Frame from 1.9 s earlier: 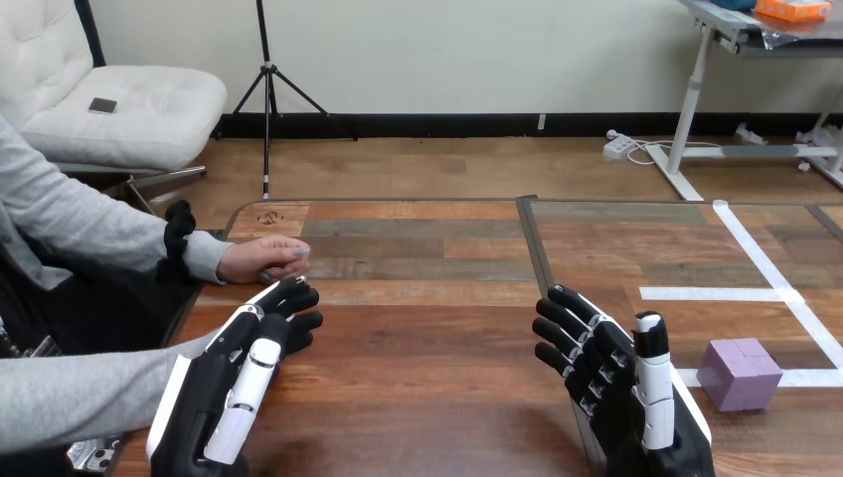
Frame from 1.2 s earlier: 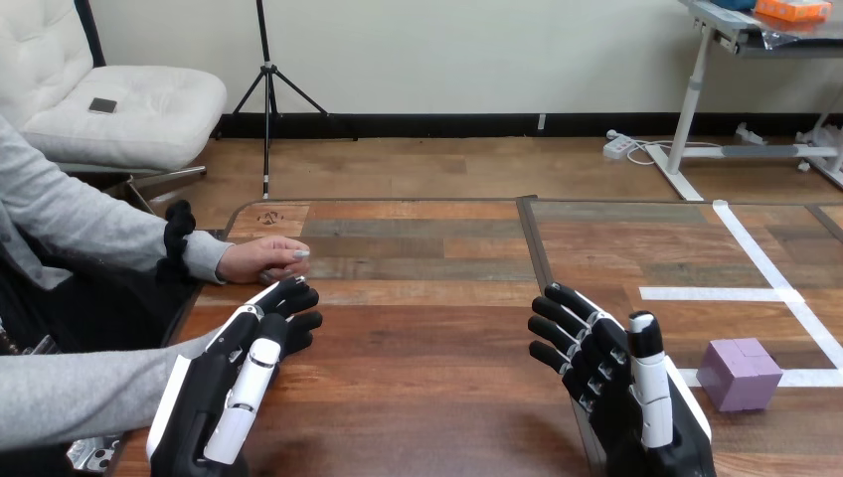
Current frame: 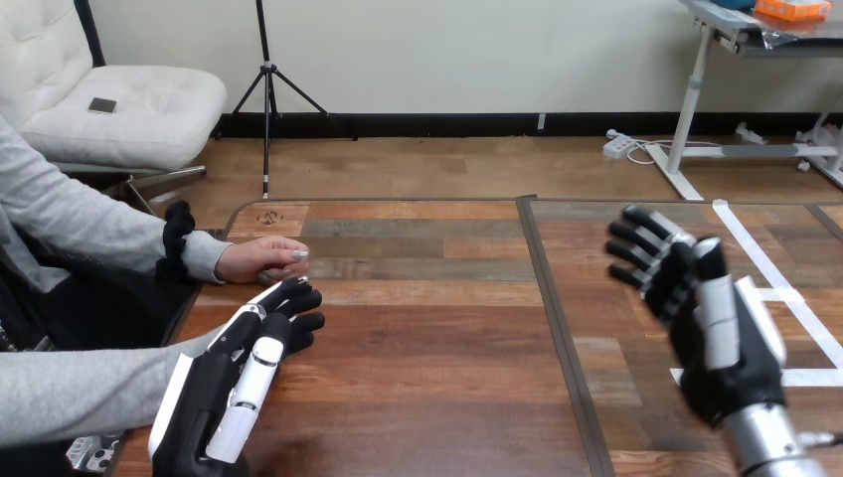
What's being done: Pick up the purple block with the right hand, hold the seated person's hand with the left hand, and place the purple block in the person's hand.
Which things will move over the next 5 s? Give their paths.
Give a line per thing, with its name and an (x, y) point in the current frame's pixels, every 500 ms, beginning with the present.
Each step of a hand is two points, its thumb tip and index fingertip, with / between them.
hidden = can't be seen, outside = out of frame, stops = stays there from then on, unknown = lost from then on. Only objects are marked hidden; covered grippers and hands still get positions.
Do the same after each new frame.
right robot hand: (707, 242)/(626, 211) (739, 221)/(675, 196) (766, 211)/(719, 191) (788, 212)/(753, 197) (788, 223)/(779, 210) (768, 247)/(786, 232) (731, 284)/(775, 256) (711, 310)/(766, 270) (690, 335)/(757, 283) (686, 343)/(755, 284) (683, 352)/(752, 285)

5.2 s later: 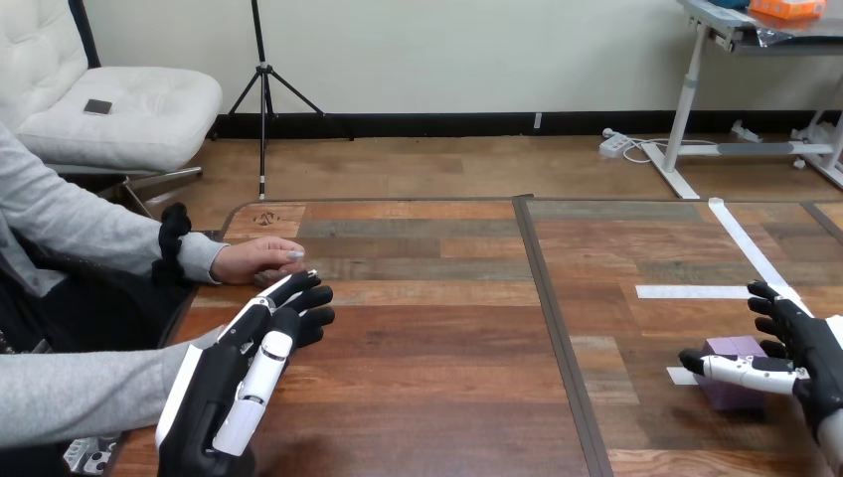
purple block: (738, 373) (738, 373) (738, 373) (738, 373) (738, 373) (742, 376) (747, 378) (750, 382) (751, 384) (753, 388) (757, 393)
left robot hand: (286, 310)/(317, 273) (286, 310)/(317, 273) (287, 310)/(320, 276) (288, 311)/(324, 282) (288, 311)/(327, 286) (287, 310)/(327, 287) (286, 310)/(327, 287) (286, 310)/(327, 287) (285, 310)/(327, 289) (283, 309)/(328, 293) (281, 307)/(328, 299)
right robot hand: (681, 356)/(751, 286) (681, 356)/(746, 288) (681, 355)/(741, 290) (681, 354)/(735, 293) (681, 354)/(730, 297) (682, 359)/(724, 307) (682, 363)/(719, 317) (681, 367)/(715, 328) stops

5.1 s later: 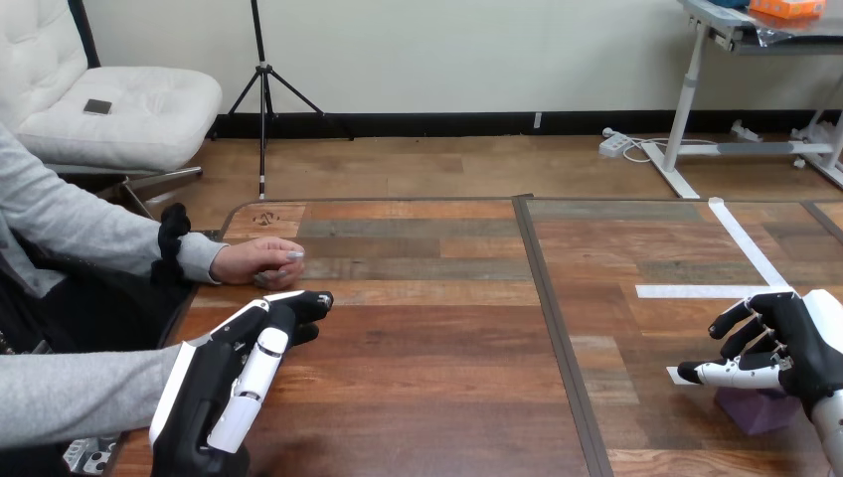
right robot hand: (678, 370)/(711, 332) (671, 371)/(703, 328) (664, 372)/(694, 317) (657, 373)/(688, 304) (658, 374)/(693, 299) (664, 374)/(705, 298) (682, 369)/(721, 282) (702, 360)/(741, 268) (727, 357)/(764, 260) (740, 367)/(775, 268) (745, 385)/(776, 285)

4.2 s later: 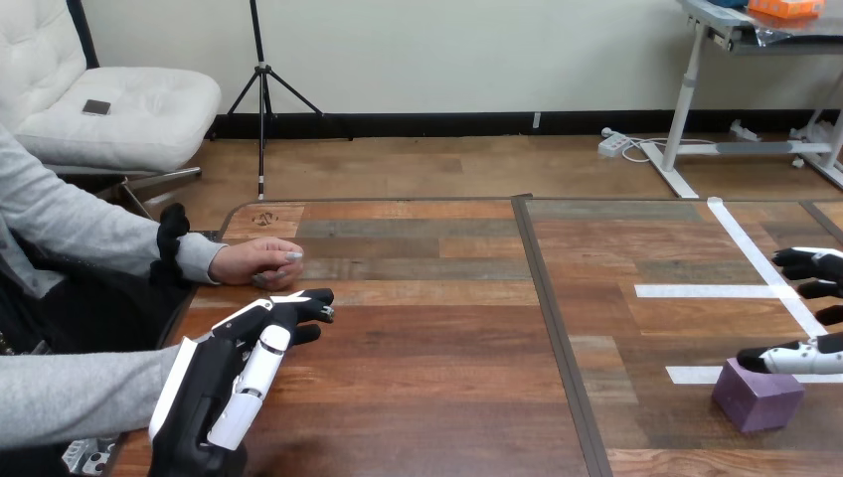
right robot hand: (738, 357)/(774, 258) (742, 374)/(776, 275) (747, 392)/(777, 292) (748, 404)/(775, 304) (744, 410)/(769, 310) (739, 417)/(764, 316) (729, 424)/(752, 326) (715, 432)/(737, 339) (712, 430)/(733, 346) (712, 425)/(732, 352) (710, 421)/(733, 358)

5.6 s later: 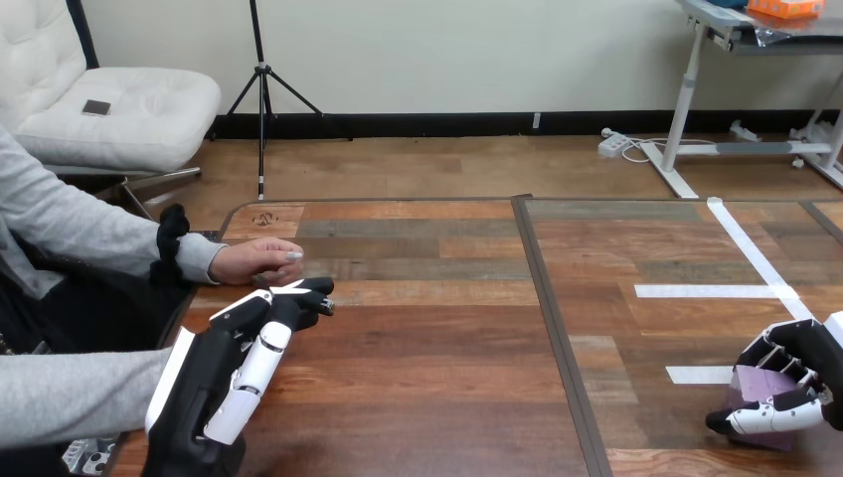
purple block: (764, 403) (767, 402) (755, 378) (741, 354) (724, 329) stops
left robot hand: (286, 300)/(332, 308) (286, 296)/(332, 304) (292, 301)/(334, 306) (296, 303)/(332, 304) (291, 299)/(314, 291) (291, 311)/(296, 272) (302, 341)/(269, 245) (285, 373)/(244, 243) (256, 377)/(219, 243) (239, 373)/(206, 243) (231, 384)/(205, 258)
right robot hand: (707, 419)/(736, 365) (705, 414)/(735, 362) (694, 384)/(729, 337) (682, 355)/(720, 310) (667, 330)/(705, 282) stops
human hand on the right: outside outside outside outside (285, 316)/(279, 332) (288, 313)/(281, 331) (290, 312)/(283, 331) (292, 319)/(285, 337) (293, 332)/(285, 347) stops

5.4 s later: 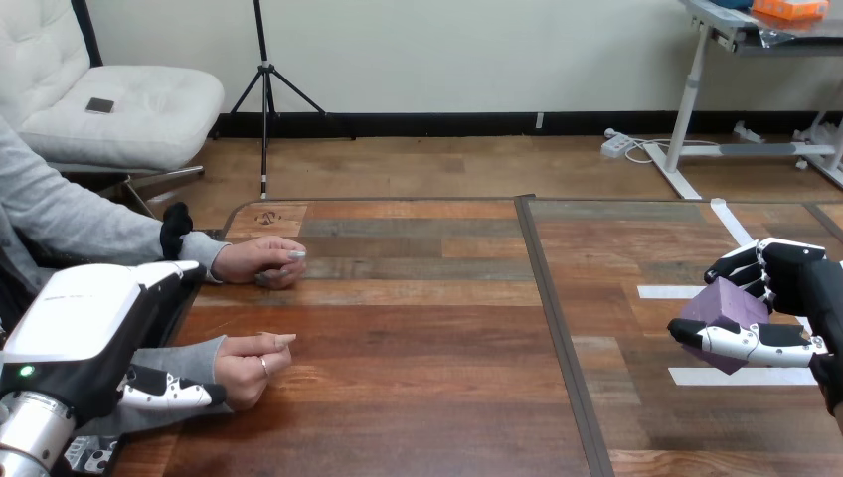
left robot hand: (224, 393)/(204, 270) (224, 406)/(209, 292) (219, 418)/(216, 306) (214, 423)/(216, 313) (209, 427)/(213, 319) (202, 430)/(213, 315) (194, 424)/(212, 308) (186, 415)/(205, 307) (177, 409)/(199, 309) (173, 408)/(193, 308) (174, 407)/(188, 303)
right robot hand: (669, 325)/(707, 278) (671, 325)/(708, 277) (676, 324)/(714, 277) (675, 324)/(714, 277) (673, 324)/(713, 277) (673, 322)/(713, 276) (675, 320)/(715, 274) (679, 318)/(717, 272) stops
human hand on the right: (295, 336)/(287, 349) (297, 337)/(288, 349) (301, 339)/(291, 351) (305, 341)/(294, 352) (310, 341)/(297, 353) (314, 342)/(301, 354) (318, 344)/(304, 356) (324, 347)/(306, 358) (329, 350)/(310, 360) (335, 350)/(315, 358) (337, 347)/(317, 354)

